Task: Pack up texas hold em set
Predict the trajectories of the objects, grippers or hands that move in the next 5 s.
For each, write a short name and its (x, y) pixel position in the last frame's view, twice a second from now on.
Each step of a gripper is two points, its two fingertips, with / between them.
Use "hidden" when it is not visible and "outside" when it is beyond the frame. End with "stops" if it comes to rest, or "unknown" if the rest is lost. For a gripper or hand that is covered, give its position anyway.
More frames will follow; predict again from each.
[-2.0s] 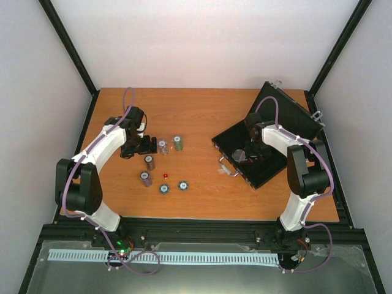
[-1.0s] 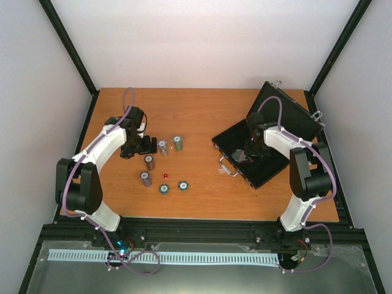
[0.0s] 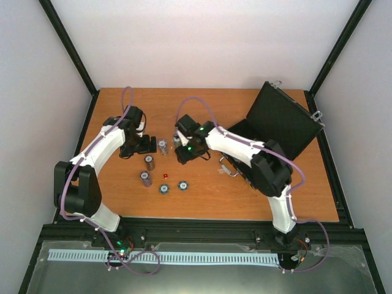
robot's left gripper: (134, 154)/(155, 151) (131, 153)/(153, 150) (128, 154)/(150, 151) (124, 155)/(147, 152) (124, 155)/(146, 152) (126, 155)/(148, 152) (127, 156)/(150, 153) stops
robot's right gripper: (179, 160)/(191, 154) (163, 173)/(173, 165) (163, 181)/(172, 173) (163, 180)/(169, 175) (166, 178)/(168, 175) (189, 155)/(192, 153) (253, 156)/(256, 156) (255, 156)/(259, 157) (255, 157)/(258, 158) (255, 157)/(261, 158) (254, 153)/(261, 154)

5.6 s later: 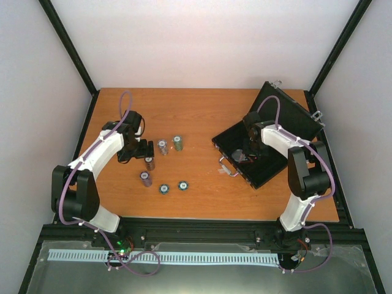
robot's right gripper: (250, 155)/(257, 156) (252, 156)/(258, 157) (250, 150)/(257, 151) (248, 153)/(254, 154) (251, 156)/(257, 157) (253, 152)/(260, 153) (253, 154)/(259, 154) (255, 160)/(262, 161) (251, 143)/(264, 145) (242, 148)/(257, 151) (243, 155)/(258, 157)

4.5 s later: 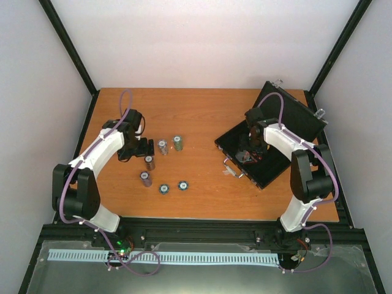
robot's left gripper: (130, 156)/(152, 153) (131, 156)/(152, 153) (131, 156)/(153, 153) (131, 153)/(152, 149) (127, 150)/(149, 146) (124, 151)/(147, 147) (123, 155)/(146, 151) stops
robot's right gripper: (242, 149)/(257, 152) (243, 155)/(258, 157) (243, 155)/(258, 157) (222, 146)/(244, 146) (183, 170)/(202, 160) (176, 185)/(193, 171) (176, 192)/(191, 179) (178, 192)/(191, 181) (181, 190)/(187, 184) (181, 188)/(188, 183) (184, 168)/(191, 165)

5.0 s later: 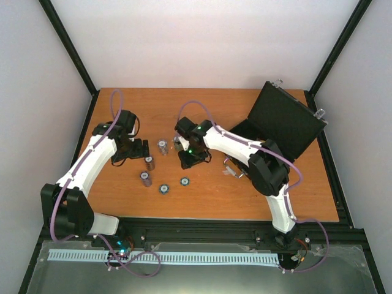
robot's right gripper: (184, 167)/(191, 164) (182, 165)/(190, 161) (180, 180)/(187, 175) (182, 182)/(189, 178) (182, 184)/(189, 179) (181, 185)/(189, 179) (180, 186)/(190, 178) (179, 187)/(190, 178) (181, 187)/(190, 179) stops

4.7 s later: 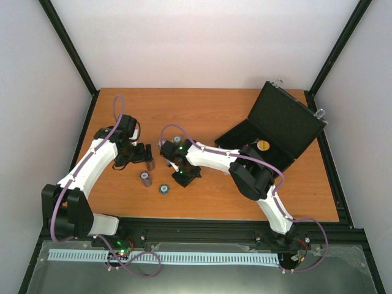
robot's left gripper: (129, 162)/(151, 158) (129, 162)/(151, 159) (129, 162)/(151, 158) (129, 162)/(151, 158) (154, 151)/(174, 150) (184, 136)/(203, 134) (194, 135)/(211, 135) (211, 130)/(227, 130) (207, 122)/(225, 123) (203, 115)/(221, 115) (206, 110)/(223, 109)
robot's right gripper: (183, 186)/(190, 180) (183, 184)/(190, 179) (184, 180)/(190, 174) (197, 160)/(205, 156) (207, 134)/(215, 132) (208, 121)/(216, 121) (211, 118)/(219, 119) (213, 114)/(221, 116) (213, 115)/(221, 117) (214, 115)/(222, 117) (215, 112)/(223, 114)

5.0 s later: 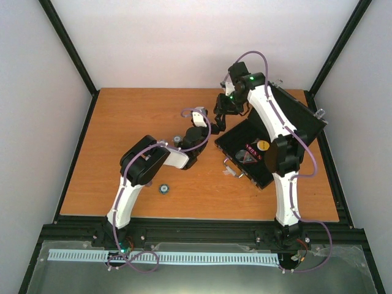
blue poker chip: hidden hidden hidden hidden hidden hidden (215, 110) (215, 111) (210, 115) (216, 121) (236, 133)
blue poker chip: hidden hidden hidden hidden hidden (228, 111) (213, 148) (182, 187) (175, 192) stops
blue poker chip: hidden hidden hidden hidden hidden (229, 112) (209, 174) (192, 221) stops
robot's left gripper: (206, 110)/(223, 110) (206, 106)/(223, 107) (212, 102)/(223, 103) (218, 100)/(223, 100) (220, 99)/(223, 100) (216, 106)/(218, 107) (213, 108)/(213, 108) (213, 111)/(213, 112) (207, 119)/(208, 119) (213, 125)/(213, 126) (232, 134)/(232, 135)
robot's right gripper: (215, 113)/(223, 114) (215, 111)/(223, 112) (215, 107)/(223, 108) (215, 104)/(223, 106) (215, 102)/(223, 104) (211, 104)/(220, 106) (209, 105)/(222, 106) (210, 107)/(224, 109) (209, 105)/(226, 107) (233, 99)/(252, 102) (247, 109)/(266, 112)

